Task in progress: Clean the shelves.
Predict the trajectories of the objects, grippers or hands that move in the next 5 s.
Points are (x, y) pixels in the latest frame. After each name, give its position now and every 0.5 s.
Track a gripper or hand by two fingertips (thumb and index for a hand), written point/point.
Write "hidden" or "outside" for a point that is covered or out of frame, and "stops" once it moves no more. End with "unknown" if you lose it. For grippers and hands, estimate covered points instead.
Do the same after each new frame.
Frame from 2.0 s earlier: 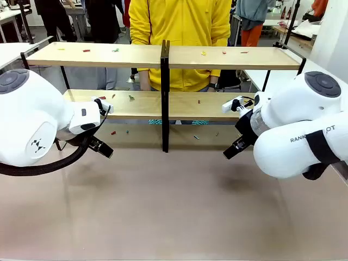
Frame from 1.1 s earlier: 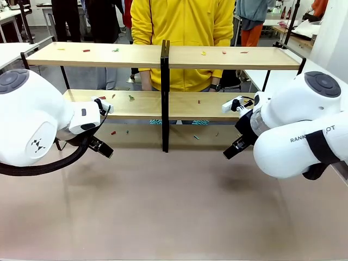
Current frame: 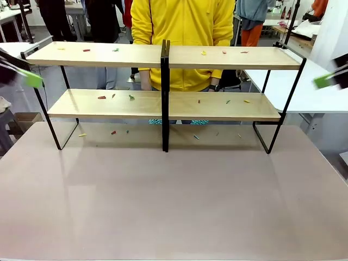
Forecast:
turquoise microfiber duster: (189, 118) (180, 116) (171, 71) (174, 11) (195, 3) (213, 2) (229, 5) (233, 13) (234, 17) stops
hand on the right: (202, 105)/(205, 113) (198, 100)/(198, 108) (195, 63)/(188, 71) (189, 14)/(184, 24) (201, 2)/(196, 6) (212, 1)/(207, 7) (217, 8)/(210, 17) (220, 16)/(213, 23) stops
robot's left gripper: (41, 84)/(31, 69) outside (12, 55)/outside (14, 59)/outside stops
robot's right gripper: (332, 66)/(312, 83) (347, 47)/(323, 63) (332, 59)/(309, 73) (331, 62)/(309, 76) (335, 52)/(311, 66) (338, 47)/(311, 54) (336, 47)/(309, 53) (336, 47)/(309, 53) (317, 40)/(299, 28) (303, 48)/(287, 25) (259, 44)/(249, 12)

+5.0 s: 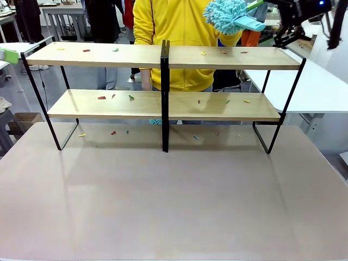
turquoise microfiber duster: (234, 16) (234, 17) (234, 17) (237, 18) (276, 6) (338, 4) hidden hidden hidden (296, 157) (286, 170)
turquoise microfiber duster: (162, 118) (162, 118) (162, 118) (167, 118) (167, 118) (162, 119) hidden (181, 111) (197, 89) (187, 88) (187, 97)
hand on the left: (153, 105)/(149, 113) (153, 105)/(149, 113) (154, 105)/(151, 113) (161, 105)/(157, 113) (161, 108)/(157, 115) (154, 117)/(151, 123) (156, 114)/(152, 120) (167, 97)/(163, 104) (185, 87)/(181, 94) (184, 74)/(181, 81) (186, 71)/(181, 76)
hand on the right: (221, 17)/(214, 24) (221, 17)/(214, 24) (222, 18)/(214, 24) (217, 17)/(208, 23) (210, 88)/(209, 98) (218, 116)/(220, 123) (215, 114)/(217, 121) (203, 97)/(202, 105) (211, 89)/(209, 97) (227, 103)/(228, 111) (232, 104)/(233, 113)
robot's right gripper: (259, 44)/(249, 12) (246, 30)/(243, 23) (242, 33)/(241, 30) (245, 32)/(244, 28) (322, 4)/outside outside outside outside outside outside (347, 186)/(347, 189)

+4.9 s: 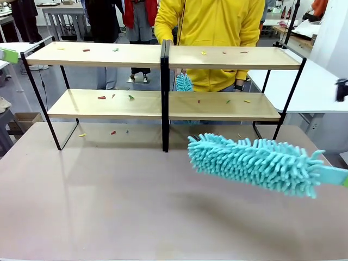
turquoise microfiber duster: (285, 169) (290, 177) (294, 186) (298, 194) (302, 203) (307, 212) (300, 215) (253, 198) (205, 180) (171, 165) (156, 155)
turquoise microfiber duster: (185, 96) (195, 100) (205, 104) (215, 108) (225, 111) (235, 115) (240, 117) (222, 112) (205, 107) (195, 104) hidden
hand on the left: (184, 71)/(179, 76) (194, 74)/(189, 79) (203, 77)/(199, 83) (213, 80)/(208, 86) (223, 83)/(218, 90) (232, 87)/(228, 93) (237, 89)/(232, 96) (222, 89)/(218, 96) (207, 89)/(203, 95) (191, 92)/(187, 98) (175, 99)/(170, 106)
robot's right gripper: outside (278, 183)/(277, 186) outside outside outside outside outside (267, 200)/(266, 203) (222, 190)/(220, 193) (189, 168)/(186, 169) (158, 163)/(155, 165)

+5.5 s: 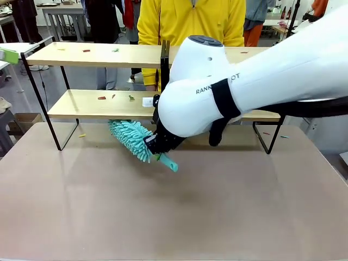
turquoise microfiber duster: (141, 144) (138, 142) (134, 140) (127, 138) (109, 140) (98, 143) (97, 150) (103, 154) (109, 158) (123, 158) (148, 152)
turquoise microfiber duster: hidden hidden hidden (219, 44) hidden (228, 38) (204, 9) (200, 20) (196, 32) (203, 39) (229, 39)
small yellow clothespin: (82, 135) (82, 135) (82, 135) (82, 135) (82, 135) (76, 137) hidden hidden hidden (59, 208) (59, 208)
small red clothespin: hidden hidden hidden (113, 133) hidden hidden hidden hidden hidden (56, 214) (56, 214)
hand on the left: (158, 107)/(154, 113) (169, 84)/(165, 90) (179, 62)/(175, 66) (187, 45)/(183, 49) (185, 51)/(181, 55) (199, 44)/(193, 46) (191, 18)/(196, 26) (193, 18)/(196, 26) (194, 19)/(196, 26) (202, 20)/(203, 27) (221, 22)/(220, 29)
robot's right gripper: (159, 157)/(155, 157) (156, 148)/(153, 148) (154, 150)/(151, 150) (138, 151)/(135, 151) (122, 153)/(120, 153) (113, 157)/(110, 157) (115, 164)/(112, 164) (133, 172)/(130, 172) (154, 171)/(153, 170) (176, 177)/(175, 177) (197, 197)/(197, 197)

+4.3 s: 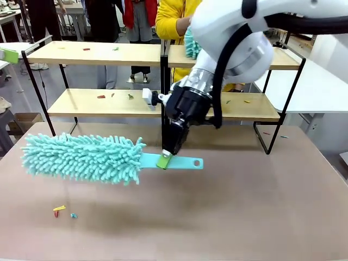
turquoise microfiber duster: (113, 160) (138, 154) (163, 148) (193, 133) (227, 98) (216, 110) (241, 87) (337, 11) (338, 11) (338, 11) (327, 31)
turquoise microfiber duster: (193, 39) (219, 39) (245, 38) (266, 39) (271, 41) (269, 30) (249, 33) (198, 114) hidden hidden (182, 96)
hand on the left: (195, 19)/(196, 26) (214, 21)/(213, 28) (233, 23)/(231, 31) (249, 25)/(246, 33) (253, 26)/(249, 33) (245, 22)/(243, 29) (220, 37)/(222, 43) (180, 99)/(176, 107) (161, 111)/(157, 120) (159, 110)/(155, 116) (166, 74)/(162, 80)
hand on the right: (234, 103)/(235, 111) (234, 103)/(235, 111) (234, 103)/(235, 111) (234, 103)/(235, 111) outside outside outside (227, 109)/(228, 117) (220, 114)/(221, 122) (219, 116)/(222, 123) (220, 113)/(221, 122)
robot's right gripper: (159, 167)/(158, 166) (198, 197)/(198, 197) (195, 189)/(194, 189) (272, 160)/(275, 159) (308, 139)/(314, 139) (297, 147)/(302, 146) (314, 120)/(319, 119) outside outside outside outside

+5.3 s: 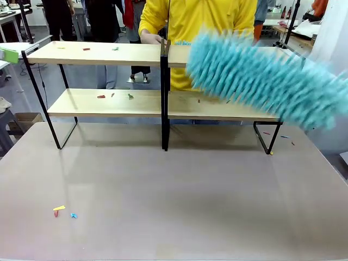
turquoise microfiber duster: (294, 90) (275, 113) (279, 125) (287, 134) (291, 138) (278, 136) (215, 126) (186, 123) (168, 112) (151, 104) (136, 100)
turquoise microfiber duster: (181, 49) (178, 74) (188, 80) (202, 82) (220, 84) (237, 86) (250, 90) (258, 92) (259, 88) hidden hidden
small dark red clothespin: (199, 101) hidden hidden hidden hidden hidden hidden hidden (275, 144) stops
small green clothespin: (228, 102) hidden hidden hidden hidden hidden hidden hidden (268, 141) stops
small yellow clothespin: hidden hidden hidden (247, 101) (247, 101) hidden hidden hidden (281, 142) stops
hand on the left: (170, 42)/(166, 48) (182, 44)/(175, 51) (191, 48)/(185, 55) (199, 53)/(195, 59) (214, 62)/(210, 68) (229, 69)/(225, 75) (240, 72)/(236, 78) (246, 73)/(242, 79) (239, 72)/(235, 78) outside outside
robot's right gripper: outside (336, 142)/(337, 143) (309, 133)/(309, 133) (330, 140)/(331, 139) (330, 140)/(331, 139) outside (259, 130)/(258, 129) (213, 133)/(211, 133) (202, 125)/(200, 125) (160, 122)/(157, 122) (154, 122)/(150, 121)

